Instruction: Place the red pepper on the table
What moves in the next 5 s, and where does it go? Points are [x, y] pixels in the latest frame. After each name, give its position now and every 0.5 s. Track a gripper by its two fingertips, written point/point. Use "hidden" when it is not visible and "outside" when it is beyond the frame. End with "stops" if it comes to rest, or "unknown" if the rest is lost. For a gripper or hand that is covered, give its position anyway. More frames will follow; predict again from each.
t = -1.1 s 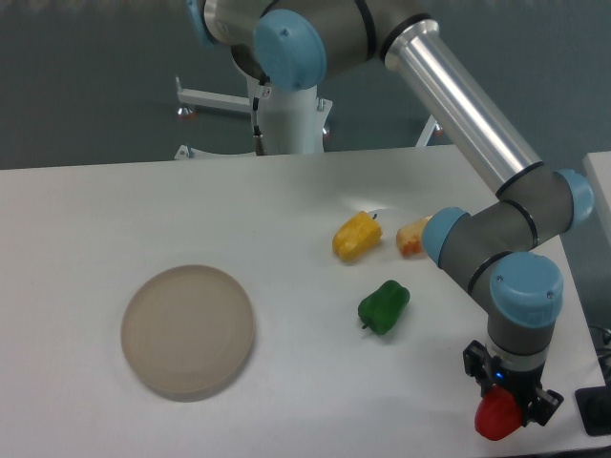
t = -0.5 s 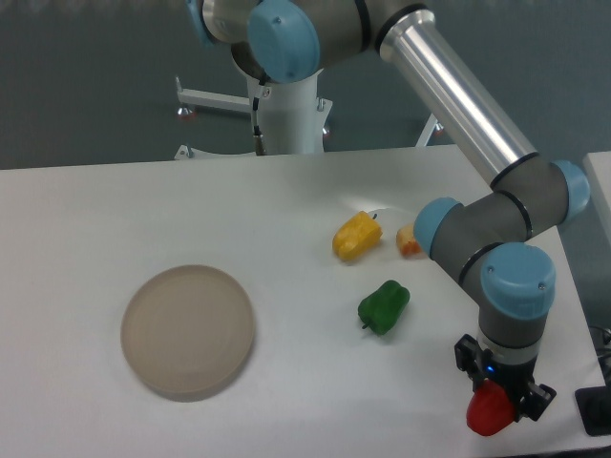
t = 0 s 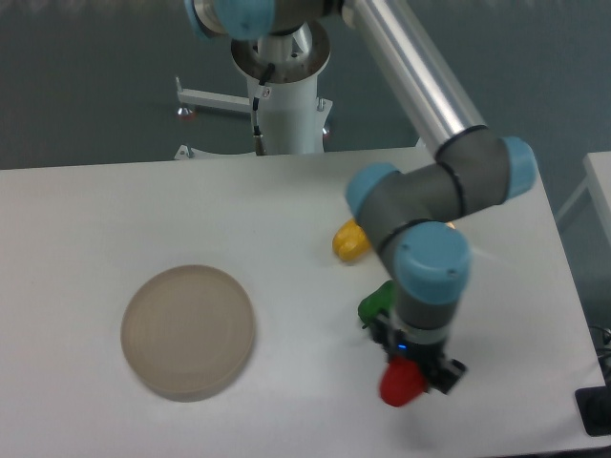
red pepper: [404, 379] [333, 346] [331, 360] [329, 362] [324, 363] [322, 359] stops
gripper: [422, 382]/[399, 364] [346, 344]/[322, 332] [347, 359]/[322, 351] [344, 358]/[319, 351] [338, 360]/[313, 353] [337, 356]/[313, 349] [336, 355]/[311, 348] [339, 355]/[313, 347] [339, 354]/[312, 347] [344, 356]/[307, 345] [351, 355]/[302, 341]

